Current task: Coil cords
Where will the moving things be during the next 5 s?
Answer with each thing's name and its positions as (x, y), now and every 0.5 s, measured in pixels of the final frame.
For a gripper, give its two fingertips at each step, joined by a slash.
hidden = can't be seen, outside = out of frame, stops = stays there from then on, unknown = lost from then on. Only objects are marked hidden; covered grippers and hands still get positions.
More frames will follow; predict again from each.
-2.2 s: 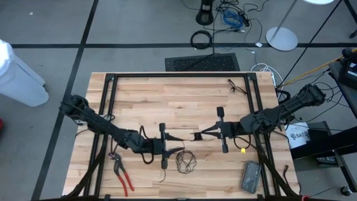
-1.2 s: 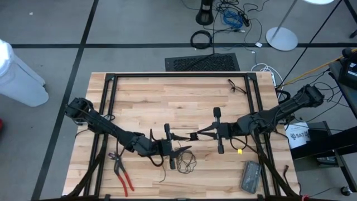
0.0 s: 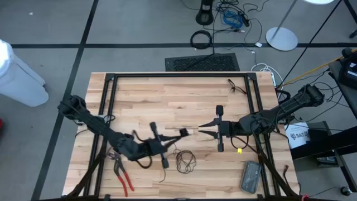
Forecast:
black wire spool: (184, 132) (175, 136) (169, 139) (169, 139) (169, 141) (168, 150) (168, 150) (168, 149) (170, 155) (173, 157) (173, 162)
robot's left gripper: (181, 138)/(181, 138) (166, 143)/(166, 143) (166, 143)/(166, 143) (166, 143)/(166, 143) (165, 144)/(165, 144) (163, 157)/(163, 157) (164, 153)/(164, 153) (164, 153)/(164, 153) (164, 156)/(164, 156) (168, 158)/(168, 158) (168, 164)/(168, 164)
robot's right gripper: (198, 131)/(198, 128) (183, 145)/(183, 142) (167, 157)/(167, 153) (166, 158)/(165, 154) (167, 156)/(167, 156) (177, 152)/(177, 152) (185, 154)/(185, 154) (189, 152)/(189, 152) (194, 160)/(194, 160) (193, 161)/(193, 161) (182, 157)/(182, 157)

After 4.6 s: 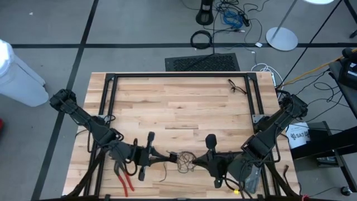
black wire spool: (173, 157) (173, 164) (173, 169) (172, 174) (173, 177) (174, 177) (172, 177) (167, 174) (165, 168) stops
robot's left gripper: (168, 159)/(168, 160) (168, 165)/(168, 165) (167, 168)/(167, 168) (166, 173)/(166, 173) (166, 179)/(166, 179) (167, 179)/(167, 179) (164, 182)/(164, 182) (161, 175)/(161, 175) (160, 171)/(159, 172) stops
robot's right gripper: (192, 162)/(192, 162) (178, 156)/(178, 156) (170, 158)/(170, 158) (168, 160)/(168, 160) (164, 163)/(164, 163) (167, 166)/(166, 165) (170, 169)/(168, 166) (170, 166)/(169, 163) (180, 164)/(179, 161) (177, 160)/(177, 157) (177, 162)/(177, 159)

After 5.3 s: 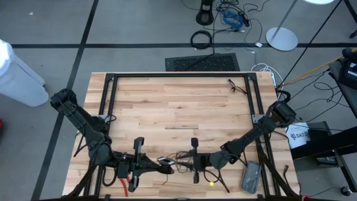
black wire spool: (166, 165) (166, 165) (166, 165) (166, 162) (164, 162) (162, 166) (161, 168) (162, 170) (164, 171) (165, 176) (164, 183)
thin black wire: (180, 162) (180, 162) (180, 162) (180, 162) (180, 163) (182, 166) (185, 170) (184, 171) (184, 173) (179, 174) (176, 174)
robot's left gripper: (160, 169)/(160, 170) (160, 169)/(160, 170) (160, 169)/(160, 170) (160, 170)/(159, 170) (160, 165)/(160, 165) (155, 168)/(155, 168) (156, 172)/(155, 173) (159, 172)/(159, 172) (159, 173)/(158, 173) (159, 177)/(158, 178) (159, 183)/(158, 183)
robot's right gripper: (176, 162)/(176, 159) (173, 162)/(173, 158) (173, 160)/(173, 160) (173, 165)/(173, 165) (177, 172)/(177, 172) (184, 182)/(184, 182) (188, 188)/(188, 188) (188, 190)/(188, 190) (181, 183)/(181, 183) (168, 171)/(168, 171) (164, 167)/(164, 167)

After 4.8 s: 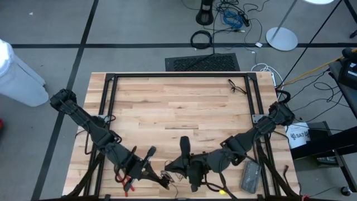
black wire spool: (166, 180) (162, 188) (161, 189) (163, 186) (165, 183) (167, 181) (167, 181) (169, 175) (169, 167) stops
robot's left gripper: (159, 181)/(159, 181) (156, 188)/(155, 189) (154, 190)/(154, 191) (157, 187)/(156, 187) (161, 181)/(161, 181) (161, 180)/(161, 181) (160, 181)/(160, 182) (162, 177)/(162, 178) (163, 167)/(162, 168) stops
robot's right gripper: (165, 168)/(165, 168) (163, 167)/(163, 167) (160, 165)/(160, 165) (160, 164)/(160, 164) (161, 168)/(161, 168) (160, 169)/(160, 169) (159, 166)/(158, 164) (174, 166)/(172, 161) (180, 172)/(179, 167) (178, 155)/(178, 151) (178, 160)/(178, 154)

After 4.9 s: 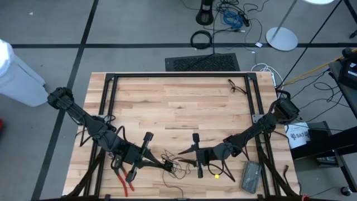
black wire spool: (168, 165) (168, 165) (168, 165) (168, 163) (164, 155) (160, 152) stops
robot's left gripper: (162, 166)/(162, 167) (162, 166)/(162, 167) (162, 166)/(162, 167) (162, 165)/(162, 166) (159, 155)/(159, 156) (153, 157)/(153, 157) (152, 156)/(151, 156) (152, 155)/(152, 156) stops
robot's right gripper: (178, 160)/(178, 154) (172, 160)/(172, 152) (170, 157)/(170, 153) (173, 158)/(173, 158) (177, 161)/(177, 161) (181, 161)/(181, 161) (185, 160)/(185, 160) (191, 162)/(191, 162) (196, 167)/(196, 167) (193, 163)/(193, 161) (182, 161)/(182, 155)

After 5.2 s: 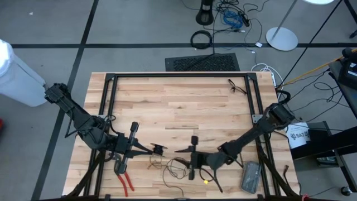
black wire spool: (158, 150) (158, 150) (158, 150) (158, 150) (158, 150) (157, 152) (156, 155) (156, 154) (156, 154) (157, 160) (156, 164)
thin black wire: (172, 170) (172, 170) (172, 170) (172, 170) (172, 170) (173, 170) (174, 170) (178, 170) (181, 170) (178, 168) (176, 166)
robot's left gripper: (153, 153)/(153, 153) (153, 153)/(153, 153) (153, 153)/(153, 153) (153, 153)/(153, 153) (153, 153)/(153, 153) (153, 153)/(153, 153) (150, 158)/(150, 158) (150, 157)/(150, 158) (151, 156)/(151, 157) (151, 162)/(151, 162) (151, 166)/(150, 166)
robot's right gripper: (174, 158)/(175, 152) (165, 161)/(164, 155) (154, 166)/(153, 159) (154, 166)/(154, 160) (156, 164)/(156, 160) (157, 162)/(157, 162) (170, 165)/(170, 165) (181, 171)/(181, 171) (183, 182)/(183, 182) (175, 165)/(175, 165) (169, 152)/(169, 152)

